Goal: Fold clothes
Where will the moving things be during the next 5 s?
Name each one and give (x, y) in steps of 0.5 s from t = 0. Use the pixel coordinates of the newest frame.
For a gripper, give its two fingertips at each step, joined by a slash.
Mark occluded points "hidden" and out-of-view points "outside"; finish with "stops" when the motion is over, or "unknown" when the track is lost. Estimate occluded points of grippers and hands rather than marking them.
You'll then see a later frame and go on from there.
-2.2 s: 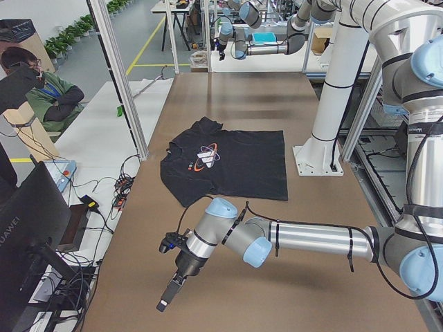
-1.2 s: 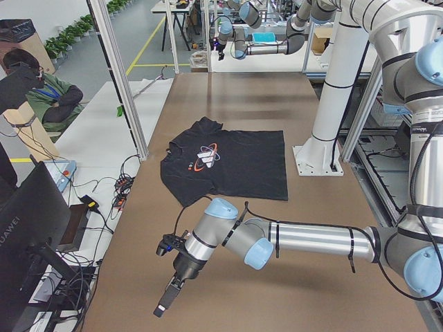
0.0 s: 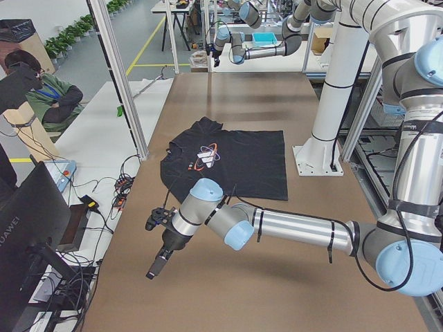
left gripper: (149, 278)/(152, 275) (157, 242)/(159, 240) (162, 213)/(165, 211) (162, 200)/(164, 198) (161, 192)/(164, 190) stops
right gripper: (215, 67)/(217, 67) (210, 77)/(212, 77) (206, 88)/(208, 88) (204, 100)/(206, 100) (203, 109)/(205, 109) (203, 114)/(205, 113) (204, 118)/(205, 116) (204, 120)/(206, 119) (205, 119)/(206, 117) stops

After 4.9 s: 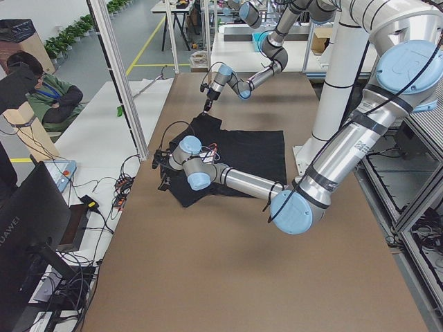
right gripper: (204, 113)/(206, 113) (199, 124)/(201, 123) (196, 134)/(197, 133) (200, 133)/(198, 130) (203, 131)/(200, 127) (207, 128)/(204, 123) (210, 131)/(206, 125) (213, 138)/(207, 132) (215, 141)/(210, 136) stops

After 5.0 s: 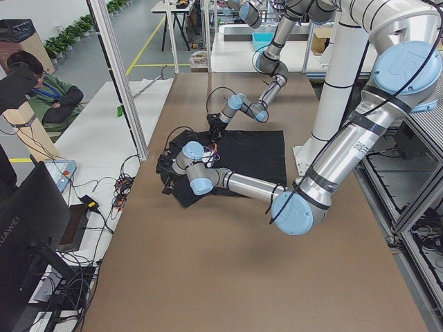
left gripper: (165, 194)/(167, 192) (165, 194)/(167, 192) (165, 194)/(167, 192) (165, 194)/(167, 192) (164, 194)/(167, 192) (164, 194)/(167, 192) (164, 194)/(167, 192) (164, 195)/(167, 192) (170, 199)/(173, 195) (176, 202)/(178, 198) (178, 206)/(181, 200)
right gripper: (214, 142)/(210, 138) (213, 141)/(210, 138) (213, 141)/(211, 139) (213, 139)/(211, 138) (214, 137)/(212, 135) (215, 134)/(213, 133) (217, 133)/(213, 131) (219, 134)/(212, 129) (214, 128)/(209, 122) (210, 122)/(206, 115) (210, 121)/(206, 114)

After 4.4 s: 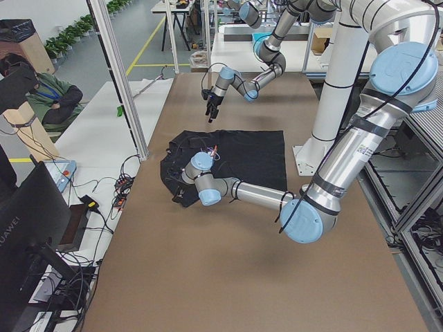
left gripper: (175, 202)/(177, 198) (178, 205)/(180, 200) (181, 209)/(183, 201) (184, 212)/(186, 203) (187, 208)/(187, 205) (186, 191)/(187, 189) (184, 173)/(185, 171) (183, 156)/(184, 154) (183, 151)/(184, 147) (183, 150)/(185, 142) (203, 162)/(204, 155)
right gripper: (210, 122)/(206, 116) (210, 121)/(206, 114) (210, 120)/(206, 113) (210, 118)/(206, 111) (210, 118)/(206, 111) (210, 118)/(207, 111) (211, 118)/(208, 111) (212, 118)/(208, 111) (212, 118)/(208, 111) (212, 118)/(208, 111) (225, 117)/(222, 111)

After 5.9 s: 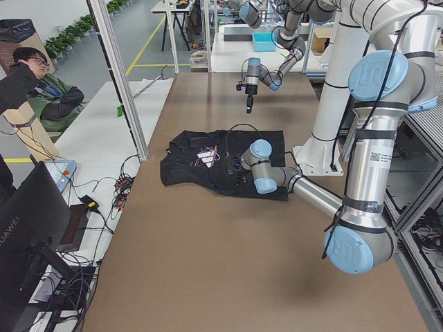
left gripper: (239, 187)/(239, 178) (250, 191)/(249, 183) (254, 193)/(254, 185) (255, 194)/(254, 185) (255, 194)/(254, 185) (255, 194)/(254, 185) (255, 194)/(254, 185) (256, 194)/(255, 185) (264, 192)/(262, 184) (277, 196)/(275, 188) (283, 201)/(281, 193)
right gripper: (249, 113)/(248, 109) (265, 120)/(264, 116) (275, 125)/(273, 120) (279, 128)/(278, 124) (279, 131)/(278, 127) (279, 134)/(279, 130) (280, 135)/(279, 132) (280, 133)/(278, 131) (278, 129)/(277, 128) (276, 127)/(274, 126) (274, 126)/(273, 125)

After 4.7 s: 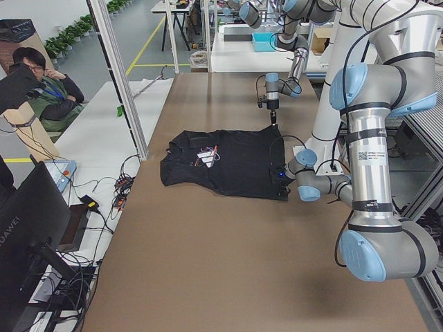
black printed T-shirt: (227, 162) (227, 162) (227, 162) (227, 161) (227, 159) (228, 155) (230, 154) (234, 154) (238, 154) (233, 154) (227, 154)
left gripper: (282, 198)/(280, 190) (283, 202)/(281, 194) (285, 205)/(283, 198) (286, 200)/(284, 196) (286, 189)/(285, 186) (285, 168)/(284, 165) (282, 160)/(281, 157) (278, 156)/(277, 153) (274, 152)/(273, 149) (256, 155)/(256, 152) (237, 159)/(237, 157)
right gripper: (275, 126)/(273, 125) (274, 126)/(273, 125) (273, 125)/(272, 124) (273, 125)/(272, 124) (272, 120)/(271, 119) (269, 106)/(267, 106) (265, 101)/(263, 100) (261, 97)/(259, 96) (257, 94)/(255, 93) (243, 96)/(242, 95) (229, 98)/(227, 97)

